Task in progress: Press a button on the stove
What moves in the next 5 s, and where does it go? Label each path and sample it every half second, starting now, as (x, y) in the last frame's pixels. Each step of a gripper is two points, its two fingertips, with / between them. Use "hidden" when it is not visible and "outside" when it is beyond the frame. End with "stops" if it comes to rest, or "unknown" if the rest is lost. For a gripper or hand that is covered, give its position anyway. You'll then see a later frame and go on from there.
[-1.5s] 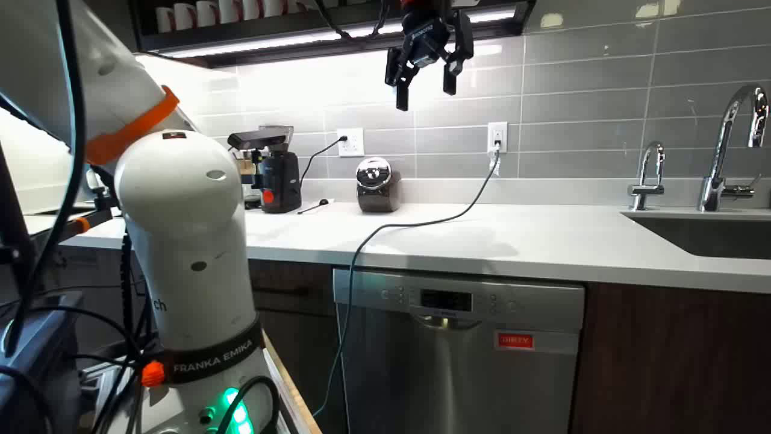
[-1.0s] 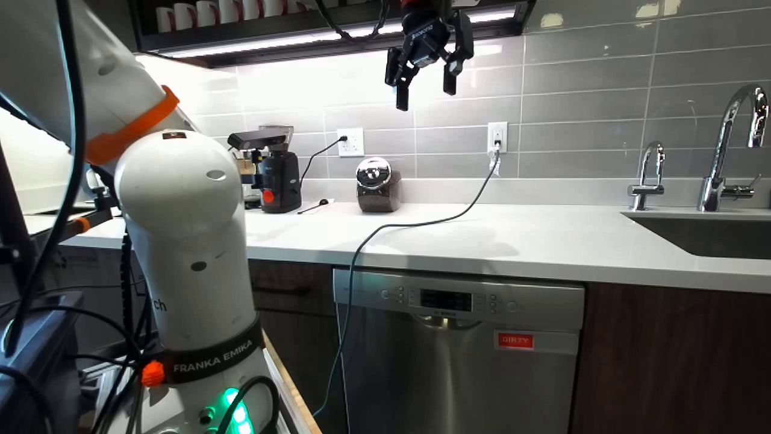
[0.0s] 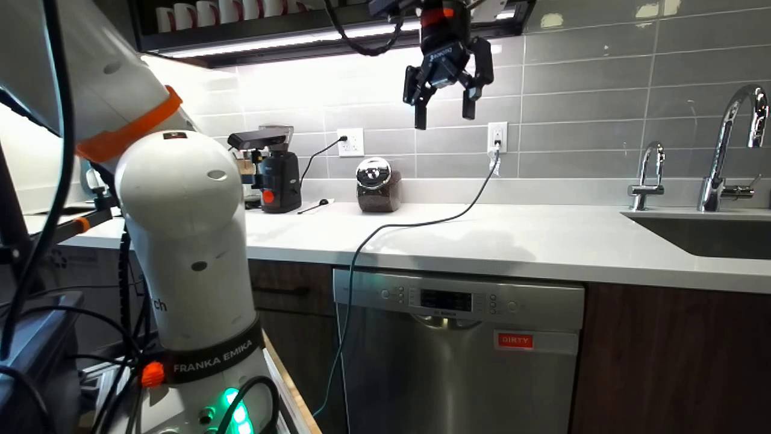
gripper: (468, 116)/(423, 128) (485, 188)/(438, 184) (480, 224)/(433, 216) (481, 223)/(434, 215) (487, 256)/(437, 251) (495, 295)/(446, 290) (494, 310)/(447, 303) (496, 310)/(448, 302) (503, 309)/(458, 301) (504, 312)/(461, 303) (497, 320)/(478, 316)

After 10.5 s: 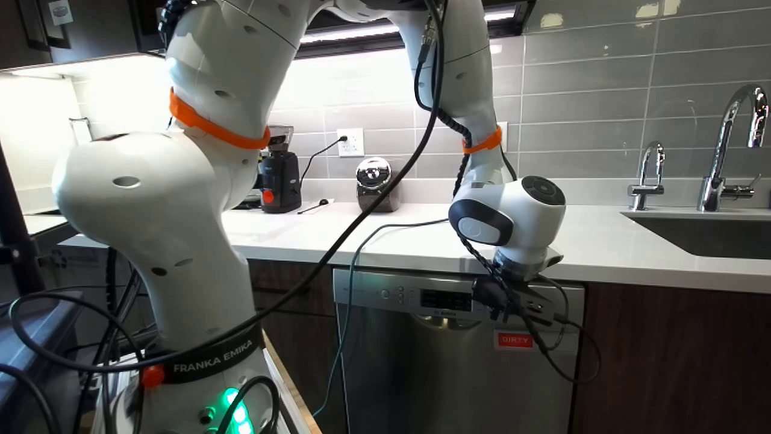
gripper: (494, 317)/(493, 317) (494, 317)/(493, 317) (494, 317)/(493, 317) (494, 317)/(493, 317) (494, 317)/(493, 317) (494, 318)/(493, 318) (495, 317)/(494, 317) (503, 318)/(490, 314) (515, 318)/(480, 309) (519, 313)/(479, 303) (519, 306)/(478, 297)

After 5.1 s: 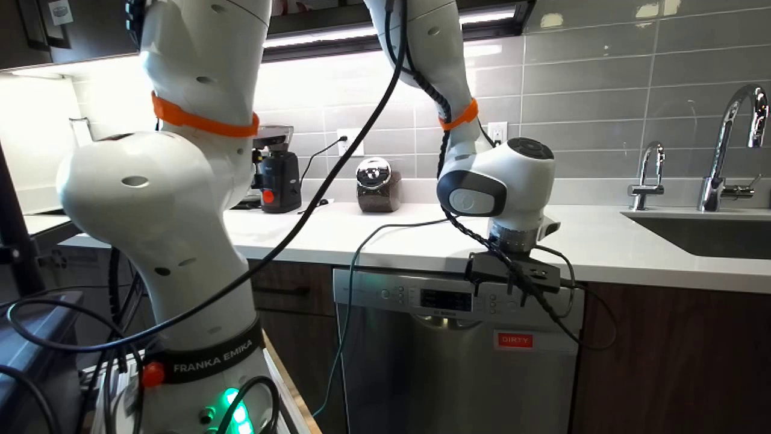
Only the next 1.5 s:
gripper: (520, 304)/(478, 295) (521, 294)/(478, 288) (521, 278)/(476, 274) (517, 252)/(472, 252)

